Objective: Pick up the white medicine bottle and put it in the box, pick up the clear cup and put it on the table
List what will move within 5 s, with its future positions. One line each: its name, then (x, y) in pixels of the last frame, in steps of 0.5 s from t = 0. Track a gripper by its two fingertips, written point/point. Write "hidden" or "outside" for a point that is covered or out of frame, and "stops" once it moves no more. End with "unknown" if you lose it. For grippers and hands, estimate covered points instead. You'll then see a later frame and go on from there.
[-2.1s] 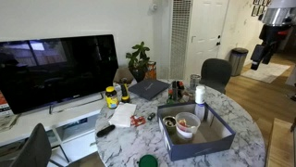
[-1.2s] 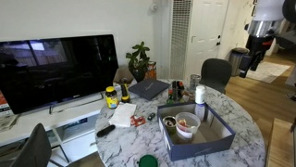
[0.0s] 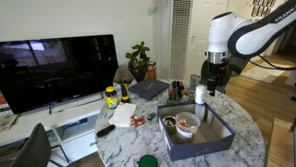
white medicine bottle: (200, 95) (200, 95) (200, 95) (200, 95) (200, 95) (200, 95) (199, 94) (201, 89) (204, 99) (197, 106) (188, 113)
gripper: (219, 86)/(212, 95) (211, 84)/(206, 93) (210, 84)/(203, 91) (208, 88)/(202, 95) (207, 89)/(200, 96) (206, 92)/(200, 98) (203, 93)/(199, 97) (206, 85)/(203, 90) (210, 96)/(207, 101) (202, 103)/(199, 108) (192, 111)/(190, 117)

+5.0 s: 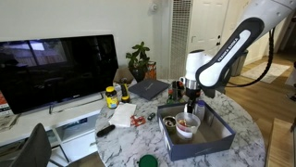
clear plastic cup with white label: (187, 128) (187, 127) (181, 128) (176, 128) stops
gripper: (192, 111)/(190, 117) (192, 110)/(190, 115) (191, 114)/(190, 119) (192, 110)/(191, 115) (196, 112)/(194, 117) (194, 113)/(193, 118) (192, 112)/(189, 118) (183, 98)/(179, 105) (191, 98)/(187, 105) (188, 114)/(183, 121) (185, 120)/(181, 124)

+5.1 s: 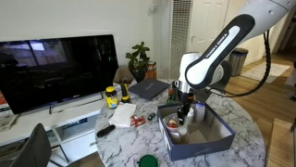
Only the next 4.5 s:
clear plastic cup with white label: (176, 128) (178, 125) (170, 99) (168, 83) (179, 76) (188, 77) (188, 87) (185, 89) (184, 90) (184, 93)
gripper: (184, 121)/(181, 124) (182, 121)/(182, 122) (173, 91)/(173, 91) (173, 77)/(173, 77) (186, 73)/(186, 73) (195, 73)/(194, 73) (195, 84)/(194, 85) (189, 84)/(189, 84) (191, 87)/(190, 87) (192, 90)/(191, 90)

